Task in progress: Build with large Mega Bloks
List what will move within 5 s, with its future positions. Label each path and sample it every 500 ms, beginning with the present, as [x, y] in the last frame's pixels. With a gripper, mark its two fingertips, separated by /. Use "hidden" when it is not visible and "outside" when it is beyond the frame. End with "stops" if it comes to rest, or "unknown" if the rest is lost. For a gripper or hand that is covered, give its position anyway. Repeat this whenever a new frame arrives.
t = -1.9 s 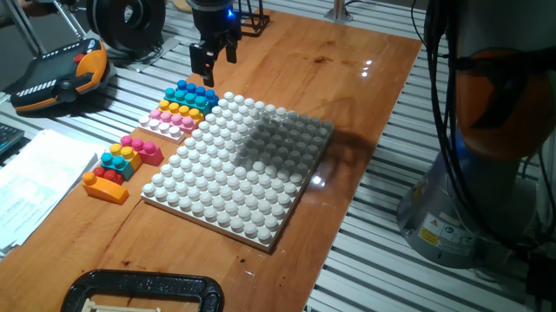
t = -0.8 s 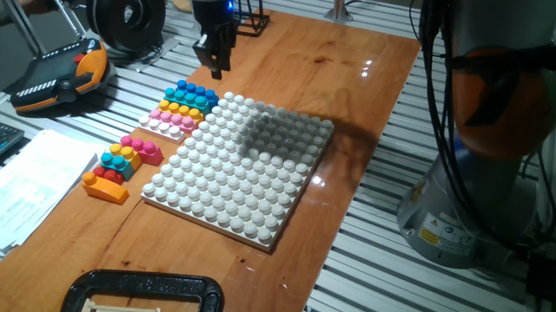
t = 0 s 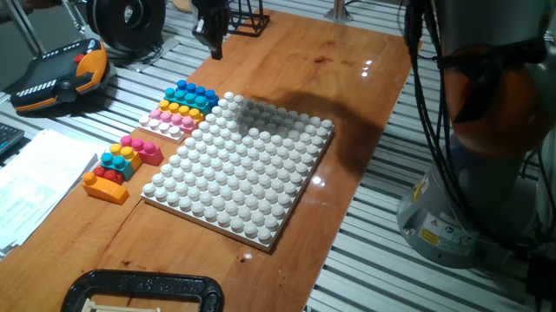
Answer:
gripper: [219, 54]/[219, 54] [213, 54]/[213, 54] [212, 54]/[212, 54] [211, 52]/[211, 52] [211, 52]/[211, 52] [211, 52]/[211, 52] [211, 52]/[211, 52] [204, 56]/[204, 56] [194, 60]/[194, 60] [190, 64]/[190, 64] [189, 68]/[189, 68]

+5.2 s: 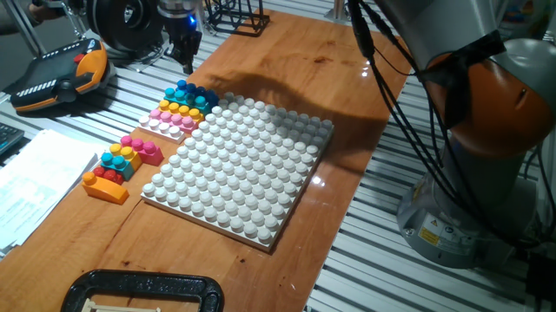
blue four-stud block: [197, 95] [197, 95] [197, 95] [197, 95] [197, 95] [197, 95] [197, 95] [197, 95] [197, 94] [197, 89] [203, 85]
gripper: [188, 70]/[189, 70] [188, 75]/[193, 71] [190, 81]/[198, 74] [190, 84]/[200, 74] [190, 85]/[201, 76] [191, 89]/[202, 80] [190, 90]/[201, 80] [190, 90]/[201, 81] [194, 90]/[200, 85] [192, 83]/[198, 79] [195, 73]/[201, 69]

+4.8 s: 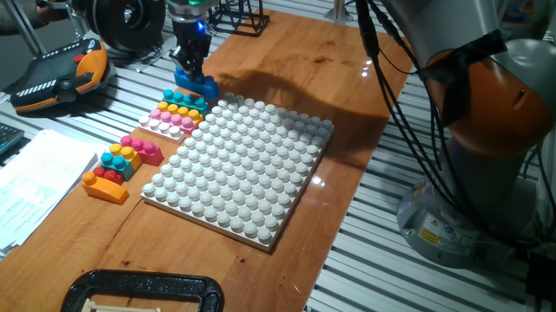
blue four-stud block: [196, 84] [212, 86] [226, 88] [230, 87] [231, 87] [233, 88] [238, 90] [242, 91] [243, 95] [244, 99] [246, 101]
gripper: [192, 77]/[198, 73] [205, 72]/[211, 68] [222, 80]/[227, 75] [228, 80]/[233, 75] [228, 79]/[233, 74] [228, 79]/[233, 74] [235, 79]/[240, 74] [239, 84]/[244, 79] [240, 87]/[245, 82] [241, 92]/[246, 87] [242, 96]/[246, 91]

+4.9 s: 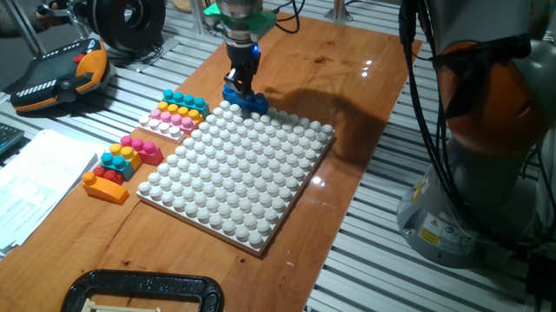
gripper: [242, 95]/[246, 90] [242, 97]/[246, 92] [240, 97]/[246, 91] [235, 92]/[245, 81] [220, 90]/[232, 79] [208, 92]/[219, 81] [211, 91]/[219, 82] [215, 87]/[215, 87] [215, 87]/[215, 87] [200, 87]/[203, 83] [186, 90]/[193, 83]

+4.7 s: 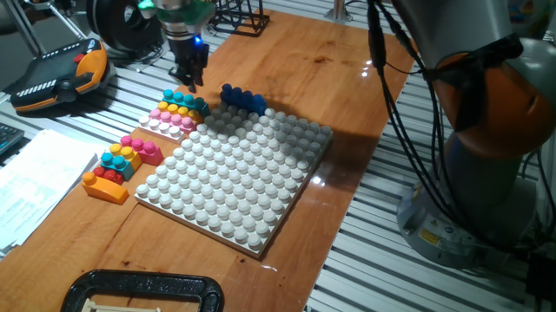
teal four-stud block: [185, 104] [185, 104] [185, 104] [185, 104] [185, 104] [185, 104] [185, 104] [186, 104] [186, 101] [188, 94] [198, 93]
gripper: [193, 88]/[199, 82] [184, 90]/[191, 84] [181, 92]/[190, 84] [180, 97]/[191, 86] [180, 97]/[191, 87] [180, 97]/[191, 87] [179, 98]/[190, 88] [181, 99]/[189, 92] [182, 94]/[187, 89] [182, 86]/[188, 81] [193, 84]/[199, 79]

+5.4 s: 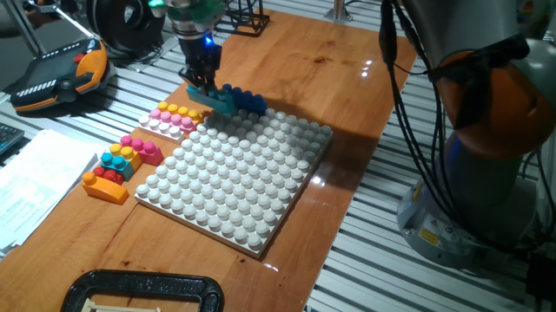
teal four-stud block: [211, 100] [213, 101] [215, 102] [222, 104] [228, 110] [232, 113] [234, 115] stops
gripper: [206, 91]/[211, 85] [208, 92]/[214, 87] [209, 92]/[214, 87] [218, 95]/[224, 90] [226, 102]/[231, 97] [229, 105]/[234, 99] [231, 108]/[236, 102] [230, 109]/[235, 103] [230, 112]/[235, 107] stops

